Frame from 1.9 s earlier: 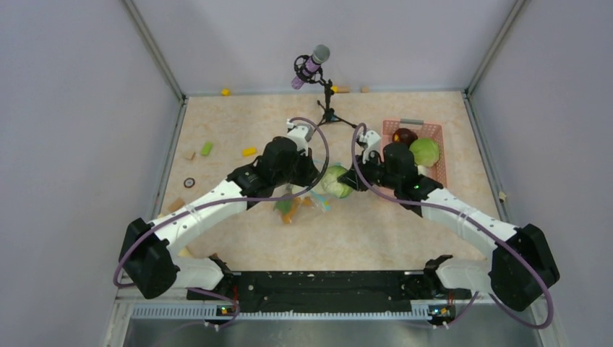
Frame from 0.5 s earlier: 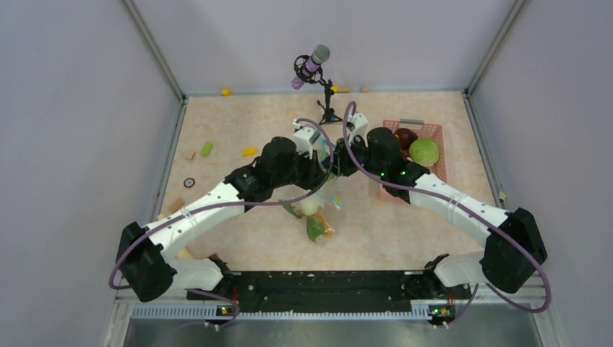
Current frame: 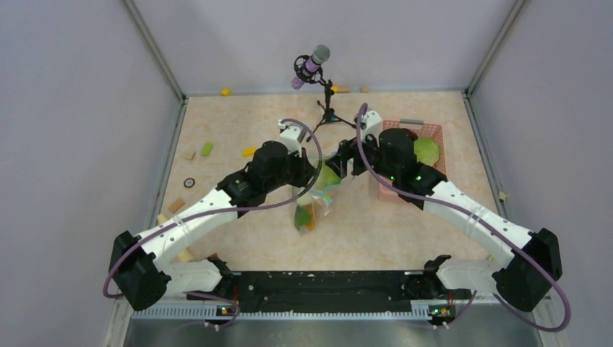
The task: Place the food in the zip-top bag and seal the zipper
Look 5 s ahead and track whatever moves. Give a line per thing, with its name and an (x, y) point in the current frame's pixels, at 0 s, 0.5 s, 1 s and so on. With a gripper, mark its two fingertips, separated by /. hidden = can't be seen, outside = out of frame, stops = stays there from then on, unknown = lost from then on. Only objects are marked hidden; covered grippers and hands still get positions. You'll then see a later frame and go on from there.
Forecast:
clear zip-top bag with blue zipper: (314, 194) (314, 192) (313, 192) (318, 178) (325, 157) (326, 161) (322, 161) (317, 160) stops
pale green cabbage: (326, 177) (324, 180) (324, 180) (318, 175) (324, 174) (327, 180) (322, 180) (313, 180) (305, 183) stops
white radish with green leaves: (303, 196) (293, 194) (292, 194) (300, 195) (324, 148) (324, 156) (311, 155) stops
orange carrot with green leaves: (306, 217) (295, 216) (294, 216) (303, 204) (331, 164) (332, 181) (324, 185) (314, 182) (309, 179) stops
robot's left gripper: (316, 170)/(316, 170) (315, 170)/(315, 170) (315, 170)/(315, 170) (309, 162)/(309, 162) (295, 154)/(295, 154) (304, 158)/(304, 158) (303, 156)/(303, 156) (296, 153)/(296, 153) (297, 155)/(297, 155) stops
robot's right gripper: (326, 161)/(344, 151) (341, 155)/(363, 147) (343, 184)/(356, 180) (332, 170)/(332, 170) (341, 143)/(341, 143) (335, 150)/(344, 146) (354, 138)/(382, 131) (403, 131)/(432, 139) (412, 141)/(439, 151) (415, 147)/(435, 156) (426, 152)/(428, 152)

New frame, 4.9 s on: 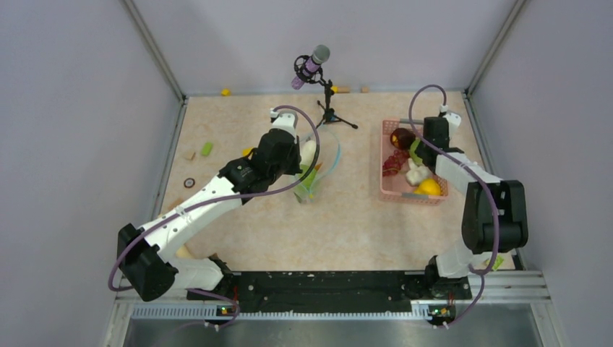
clear zip-top bag with blue zipper: (315, 163) (316, 164) (318, 166) (319, 168) (320, 170) (317, 174) (315, 178) (314, 179) (313, 179) (314, 176) (326, 159)
pale green cabbage: (306, 186) (306, 186) (307, 186) (308, 186) (309, 187) (308, 191) (305, 193) (303, 194) (302, 193) (305, 190) (326, 178)
green cabbage: (423, 151) (423, 134) (400, 131) (369, 145) (338, 159) (330, 161) (328, 163) (323, 166) (322, 166) (324, 163) (330, 146)
white radish with green leaves: (307, 157) (308, 159) (309, 163) (309, 168) (310, 173) hidden hidden hidden hidden hidden hidden
orange carrot with green leaves: (310, 179) (311, 180) (311, 182) (310, 186) (309, 191) (305, 196) (300, 200) (296, 203) (293, 202) (297, 199) (329, 186)
robot's left gripper: (299, 158)/(299, 158) (300, 157)/(300, 157) (302, 158)/(302, 158) (304, 159)/(304, 159) (306, 160)/(306, 160) (307, 160)/(307, 160) (312, 158)/(312, 158) (310, 157)/(310, 157) (308, 156)/(308, 156) (307, 156)/(307, 156) (300, 151)/(300, 151)
robot's right gripper: (425, 150)/(427, 151) (438, 134)/(440, 134) (399, 128)/(400, 128) (366, 153)/(366, 152) (337, 158)/(337, 157) (339, 163)/(340, 162) (333, 155)/(342, 152) (326, 155)/(348, 147) (342, 150)/(363, 145) (345, 162)/(345, 162) (339, 140)/(340, 139)

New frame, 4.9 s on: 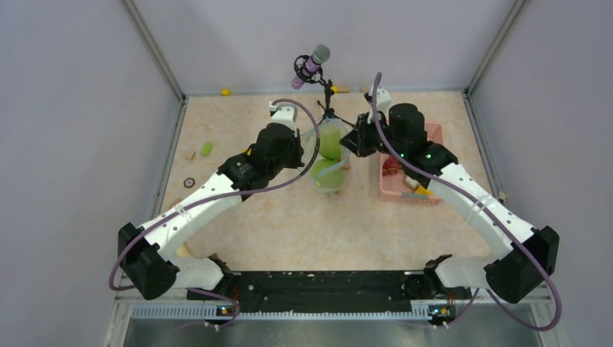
clear zip-top bag with blue zipper: (328, 158) (322, 165) (309, 177) (308, 177) (308, 177) (308, 177) (308, 177) (308, 177) (311, 175) (317, 171) (316, 169)
pale green cabbage: (328, 176) (319, 187) (294, 191) (294, 191) (294, 191) (294, 191) (294, 191) (294, 191) (297, 190) (303, 189) (303, 188)
green cabbage: (330, 144) (326, 155) (311, 167) (310, 167) (310, 167) (310, 167) (310, 167) (310, 167) (314, 165) (320, 162) (318, 160)
orange carrot with green leaves: (331, 183) (319, 199) (284, 203) (284, 203) (284, 203) (284, 203) (284, 203) (284, 203) (287, 202) (294, 200) (295, 200)
robot's right gripper: (341, 140)/(341, 140) (340, 145)/(343, 144) (351, 140)/(378, 135) (397, 152)/(422, 160) (389, 173)/(409, 181) (387, 168)/(404, 177) (388, 169)/(403, 176) (386, 175)/(400, 180) (395, 175)/(398, 176) (403, 165)/(405, 166) (390, 175)/(402, 179)

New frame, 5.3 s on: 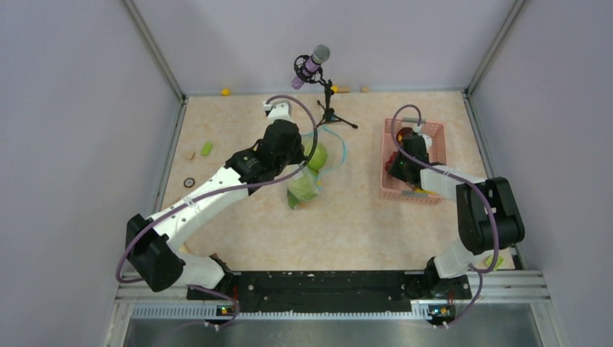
clear zip-top bag with blue zipper: (314, 167) (318, 166) (322, 165) (327, 169) (332, 175) (332, 176) (332, 177) (332, 178) (333, 177) (335, 175) (345, 166)
pale green cabbage: (304, 186) (307, 185) (311, 184) (316, 186) (321, 190) (322, 191) (322, 193) (323, 194) (322, 193) (322, 192) (342, 188)
green cabbage: (313, 156) (317, 155) (320, 154) (328, 157) (339, 164) (341, 166) (343, 168) (344, 168) (343, 167) (343, 164) (355, 155)
red grape bunch: (396, 161) (404, 149) (412, 137) (395, 135) (361, 144) (358, 157) (356, 169) (354, 178) (354, 176) (354, 174) (350, 172)
orange carrot with green leaves: (296, 199) (299, 199) (303, 198) (307, 199) (311, 202) (311, 203) (311, 204) (310, 204) (310, 203) (312, 202) (342, 198)
robot's left gripper: (302, 147)/(302, 147) (286, 134)/(286, 134) (303, 143)/(303, 143) (326, 150)/(326, 150) (332, 153)/(332, 153) stops
robot's right gripper: (389, 170)/(393, 171) (401, 158)/(401, 159) (411, 145)/(411, 145) (391, 134)/(391, 134) (357, 152)/(357, 152) (355, 168)/(355, 167) (348, 172)/(349, 172) (342, 169)/(352, 166) (364, 153)/(381, 149) (371, 170)/(371, 170) (365, 149)/(365, 149)

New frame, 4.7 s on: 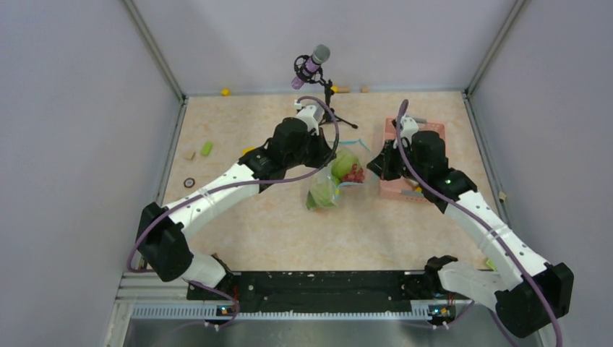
clear zip-top bag with blue zipper: (336, 174) (349, 162) (337, 165) stops
pale green cabbage: (324, 192) (352, 185) (333, 188) stops
green cabbage: (345, 163) (359, 151) (340, 154) (335, 155) stops
red grape bunch: (353, 173) (346, 171) (335, 169) stops
white mushroom cluster: (417, 175) (417, 174) (417, 174) (417, 174) (417, 174) (417, 174) (418, 172) (417, 163) (386, 120) (340, 129) (338, 143)
orange carrot with green leaves: (314, 202) (356, 195) (331, 200) stops
robot's left gripper: (335, 155)/(335, 155) (328, 152)/(328, 152) (319, 154)/(319, 154) stops
robot's right gripper: (367, 165)/(368, 165) (363, 142)/(363, 142) (355, 148)/(369, 143) (371, 134)/(400, 129) (402, 153)/(430, 158) (401, 168)/(422, 171) (414, 167)/(418, 168) (416, 150)/(419, 151) (384, 118)/(387, 117) (339, 132)/(340, 131) (333, 144)/(350, 132)

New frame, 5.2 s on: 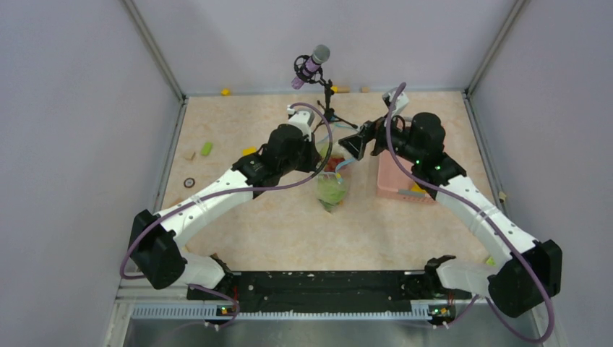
yellow pear: (426, 187) (426, 186) (426, 186) (424, 186) (424, 185) (424, 179) (413, 141) (357, 130) (333, 147) (334, 157) (336, 158)
robot's right gripper: (339, 140)/(359, 127) (396, 138)/(426, 146) (417, 177)/(443, 186) (417, 183)/(435, 189) (425, 182)/(431, 184) (429, 175)/(434, 177) (427, 147)/(432, 148) (350, 128)/(355, 125) (341, 148)/(346, 144) (338, 163)/(352, 150) (345, 144)/(372, 133)

